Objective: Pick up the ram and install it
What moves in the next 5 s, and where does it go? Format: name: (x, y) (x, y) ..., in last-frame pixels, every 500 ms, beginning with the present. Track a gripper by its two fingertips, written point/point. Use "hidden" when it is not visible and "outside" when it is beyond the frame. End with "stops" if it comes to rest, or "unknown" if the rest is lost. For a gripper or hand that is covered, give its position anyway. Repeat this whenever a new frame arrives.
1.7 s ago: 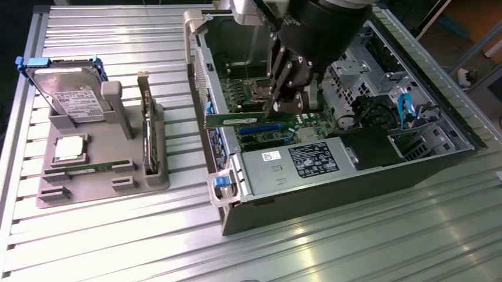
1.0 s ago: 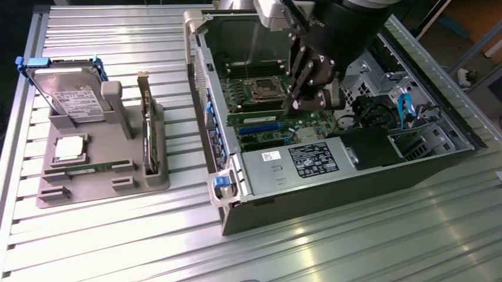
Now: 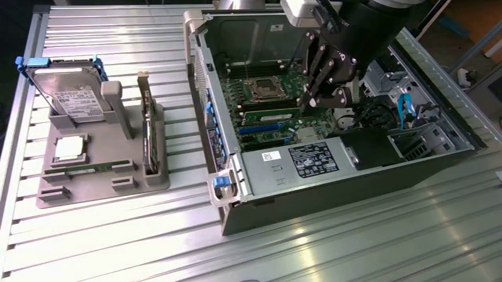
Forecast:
green RAM stick: (275, 115) (275, 115) (281, 114) (291, 113) (292, 111) (292, 110) (293, 109) (293, 108) (291, 103) (289, 97) (286, 92)
gripper: (305, 107)/(305, 108) (305, 107)/(306, 108) (306, 107)/(306, 108) (322, 105)/(322, 106) (324, 105)/(324, 106) (326, 105)/(326, 106) (326, 104)/(326, 105) (323, 100)/(324, 101) (320, 95)/(321, 96) (317, 89)/(318, 90) (314, 84)/(315, 85)

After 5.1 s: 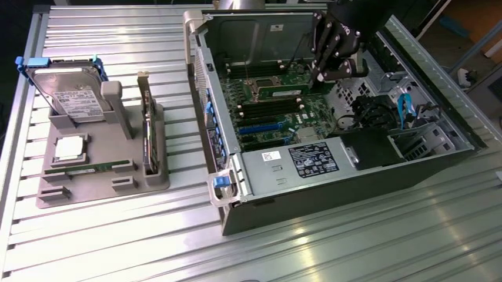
green RAM stick: (285, 91) (283, 86) (281, 81) (278, 76) (275, 70) (274, 69) (273, 67) stops
gripper: (314, 83)/(314, 84) (311, 79)/(311, 79) (308, 73)/(308, 74) (305, 68)/(306, 69) (302, 63)/(303, 64) (301, 61)/(301, 61) (299, 57)/(299, 57) stops

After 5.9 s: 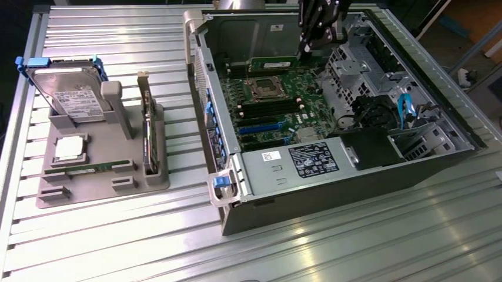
green RAM stick: (276, 63) (278, 64) (280, 65) (279, 68) (278, 72) (277, 75) (276, 79) (275, 82) (274, 85) stops
gripper: (304, 56)/(304, 56) (307, 55)/(307, 56) (307, 57)/(307, 58) (305, 61)/(305, 62) (303, 65)/(304, 66) (302, 69)/(303, 70) (301, 73)/(301, 74) (299, 78)/(299, 79) stops

